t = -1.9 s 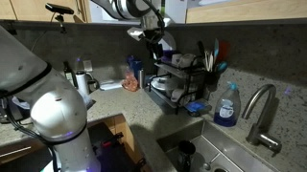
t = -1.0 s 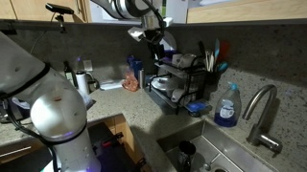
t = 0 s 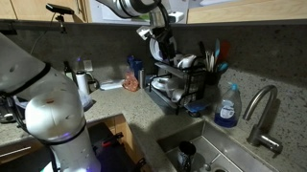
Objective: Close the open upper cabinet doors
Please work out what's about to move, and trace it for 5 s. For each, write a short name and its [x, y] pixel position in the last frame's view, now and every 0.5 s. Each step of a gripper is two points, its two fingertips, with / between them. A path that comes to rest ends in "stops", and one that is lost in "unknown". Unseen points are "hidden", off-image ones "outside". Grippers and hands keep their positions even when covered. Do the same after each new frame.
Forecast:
gripper: [172, 65]/[166, 59] [181, 63]/[174, 57] [185, 52]/[178, 48] [190, 43]/[185, 39] [202, 21]/[199, 17] [206, 6]/[204, 3] [206, 5]/[205, 2] outside outside outside outside

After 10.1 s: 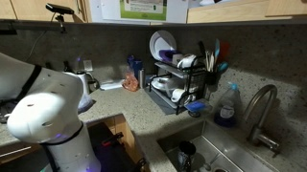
plain wooden cabinet door: [287, 8] [290, 8] [292, 9] stops
gripper: outside [189, 11]/[189, 11] [154, 13]/[154, 13] [135, 12]/[135, 11] [134, 12]/[134, 11] [131, 12]/[131, 12] [111, 13]/[111, 13] [89, 7]/[89, 7] [74, 2]/[74, 2] outside outside

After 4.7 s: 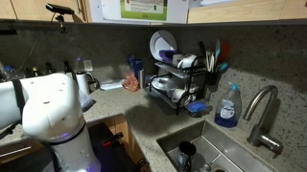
wooden cabinet door with green poster: [144, 11] [144, 11] [144, 11] [144, 11] [144, 11] [146, 11] [148, 10] [153, 10] [157, 10] [161, 10] [162, 10]

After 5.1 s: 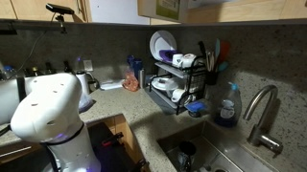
wooden cabinet door with green poster: [162, 10] [162, 10] [162, 10] [162, 10] [162, 10] [162, 10] [162, 10] [163, 10] [165, 10] [168, 10] [175, 10]

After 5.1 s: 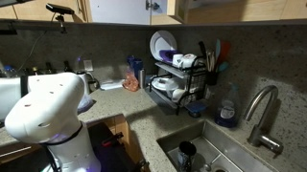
wooden cabinet door with green poster: [177, 10] [189, 10] [201, 10] [208, 10] [215, 10] [223, 11] [228, 11] [231, 11] stops

